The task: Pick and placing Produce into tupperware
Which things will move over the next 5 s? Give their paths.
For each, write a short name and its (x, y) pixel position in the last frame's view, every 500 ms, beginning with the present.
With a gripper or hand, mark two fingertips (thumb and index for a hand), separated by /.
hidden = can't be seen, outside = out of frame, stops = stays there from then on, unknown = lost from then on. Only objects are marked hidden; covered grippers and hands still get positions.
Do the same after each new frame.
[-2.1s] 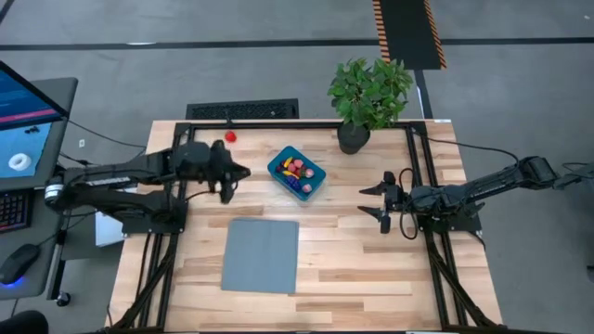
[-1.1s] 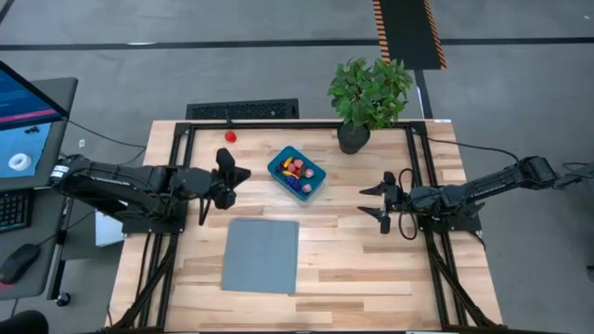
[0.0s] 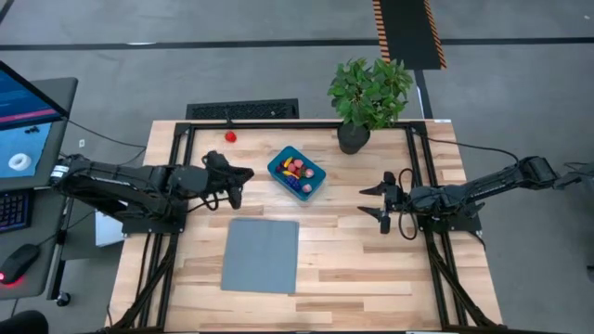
human hand: outside outside outside outside outside outside outside outside (188, 329)/(174, 324) (189, 324)/(176, 317) (192, 315)/(181, 306)
robot's left gripper: (251, 169)/(253, 172) (253, 170)/(255, 173) (257, 154)/(260, 157) (281, 162)/(283, 164) (283, 164)/(285, 167) (282, 159)/(287, 169) (274, 138)/(280, 149) (243, 127)/(251, 138) (218, 120)/(224, 131) (210, 133)/(213, 143) (217, 126)/(218, 136)

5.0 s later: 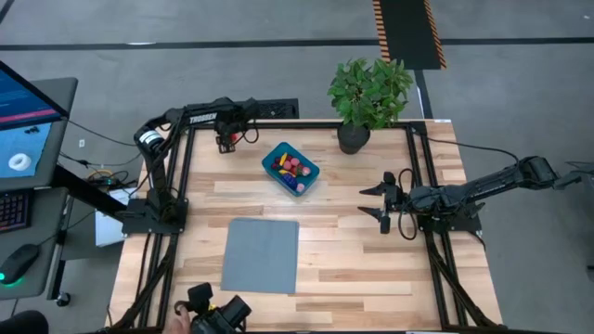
red strawberry: (232, 137) (231, 137) (231, 138) (231, 138) (226, 139) (212, 141) (209, 145) stops
human hand: (192, 315)/(181, 306) (191, 312)/(181, 304) (190, 310)/(180, 303) (189, 311)/(180, 305) (186, 318)/(178, 312) (181, 328)/(174, 322) (172, 328)/(171, 320) outside outside outside outside
robot's left gripper: (217, 126)/(218, 136) (218, 128)/(220, 139) (219, 127)/(220, 137) (216, 134)/(216, 137) (214, 134)/(214, 134) (219, 128)/(219, 128) (219, 127)/(222, 132) (211, 128)/(218, 137) (210, 131)/(216, 139) (209, 137)/(214, 145) (215, 140)/(216, 141)

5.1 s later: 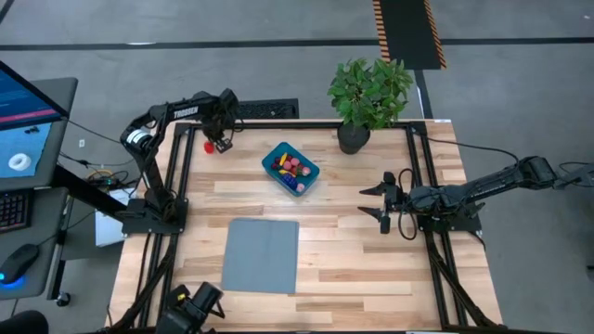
red strawberry: (209, 148) (214, 144) (239, 145) (245, 159) (242, 190) (235, 186) (231, 181) (244, 170) (259, 161) (276, 161) (280, 164)
robot's left gripper: (213, 140)/(214, 141) (219, 140)/(219, 140) (239, 137)/(239, 137) (249, 152)/(249, 152) (240, 179)/(240, 179) (230, 194)/(230, 194) (223, 167)/(223, 167) (239, 170)/(239, 170) (256, 158)/(256, 158) (275, 154)/(275, 154) (282, 154)/(282, 154)

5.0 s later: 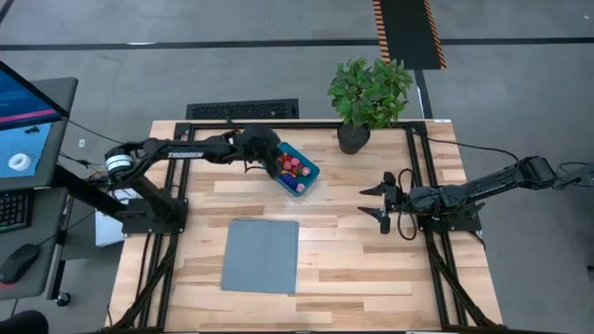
robot's left gripper: (282, 154)/(282, 154) (283, 154)/(284, 155) (293, 153)/(295, 157) (281, 162)/(281, 166) (246, 192)/(245, 197) (238, 216)/(236, 221) (230, 217)/(228, 222) (231, 208)/(230, 212) (233, 194)/(233, 198) (233, 201)/(233, 205) (233, 201)/(233, 205)
robot's right gripper: (358, 208)/(360, 193) (358, 208)/(360, 193) (358, 208)/(360, 193) (358, 208)/(360, 193) (358, 207)/(360, 193) (365, 225)/(359, 208) (376, 217)/(369, 201) (376, 203)/(372, 186) stops

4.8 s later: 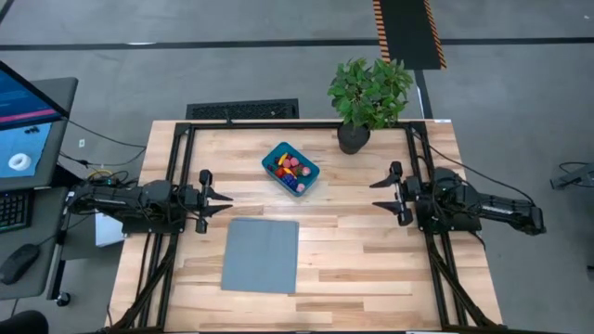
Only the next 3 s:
human hand: outside outside outside outside outside (0, 274)/(5, 262) (0, 260)/(10, 250)

